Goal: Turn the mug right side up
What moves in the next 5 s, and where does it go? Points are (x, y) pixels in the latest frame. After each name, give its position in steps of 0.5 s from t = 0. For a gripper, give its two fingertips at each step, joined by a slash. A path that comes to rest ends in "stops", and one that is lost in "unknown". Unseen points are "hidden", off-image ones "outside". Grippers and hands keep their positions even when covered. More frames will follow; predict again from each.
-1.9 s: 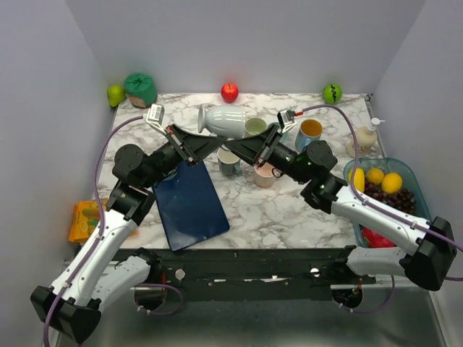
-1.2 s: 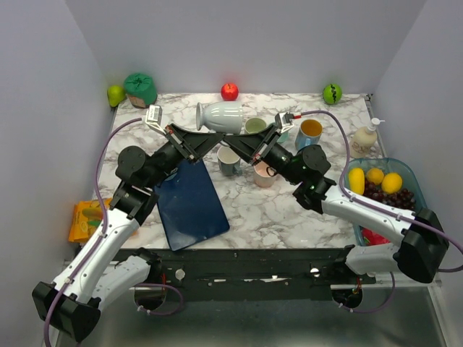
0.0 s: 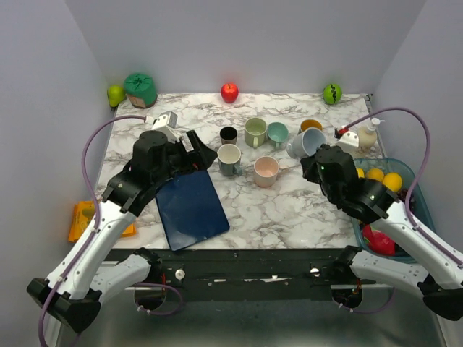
pale grey-blue footed mug: (306, 144) hidden hidden (304, 168) stops
light blue faceted mug with lettering: hidden hidden hidden (166, 167) (166, 167) (166, 167) (166, 169) (164, 178) (164, 181) (164, 181) (165, 185)
robot's left gripper: (195, 158)/(216, 154) (177, 175)/(200, 169) (167, 181)/(190, 173) (161, 182)/(181, 170) (153, 154)/(175, 146) (165, 141)/(177, 143) (175, 150)/(183, 152) (177, 168)/(187, 170) (181, 193)/(194, 194) (182, 169)/(198, 170) (180, 178)/(193, 180)
robot's right gripper: (307, 160)/(307, 160) (313, 185)/(313, 185) (303, 180)/(305, 180) (295, 168)/(315, 173) (302, 160)/(326, 167) (297, 163)/(320, 168) (298, 168)/(320, 173) (298, 174)/(319, 179) (297, 178)/(318, 183) stops

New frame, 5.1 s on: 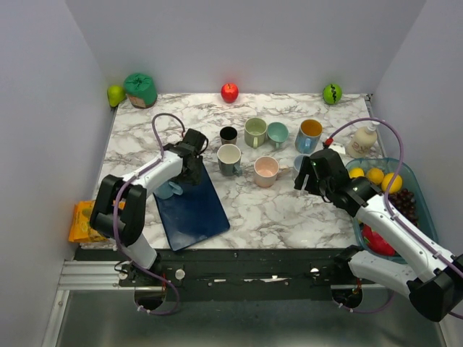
light blue faceted mug with lettering: (165, 186) (163, 191) (163, 191) (164, 191) (166, 187) (177, 179) (199, 141) (222, 123) (226, 117) (225, 116) (233, 122)
robot's left gripper: (180, 182)/(193, 183) (176, 189)/(192, 188) (164, 200)/(182, 192) (164, 199)/(173, 193) (167, 197)/(169, 195) (176, 186)/(178, 184) (200, 152)/(202, 151) (222, 136)/(222, 135) (228, 132)/(228, 131) (232, 134)/(232, 133) (232, 146)/(236, 142)
robot's right gripper: (298, 180)/(318, 185) (296, 180)/(316, 185) (295, 181)/(316, 185) (296, 181)/(316, 185) (296, 181)/(316, 185) (286, 181)/(303, 184) (256, 173)/(263, 178) (231, 140)/(234, 149) (231, 136)/(231, 138) (231, 133)/(231, 134) (243, 136)/(243, 137)

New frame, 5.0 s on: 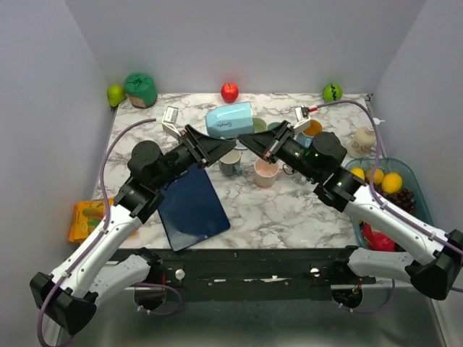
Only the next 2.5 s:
light blue faceted mug with lettering: (229, 121) (291, 145) (327, 178) (326, 190) stops
robot's left gripper: (232, 145)/(235, 141) (215, 154)/(230, 153) (200, 163)/(220, 161) (192, 166)/(214, 165) (190, 168)/(212, 165) (181, 167)/(205, 164)
robot's right gripper: (240, 136)/(241, 137) (306, 156)/(306, 156) (333, 202)/(334, 203) (329, 204)/(330, 204) (314, 196)/(333, 204) (325, 171)/(350, 183)

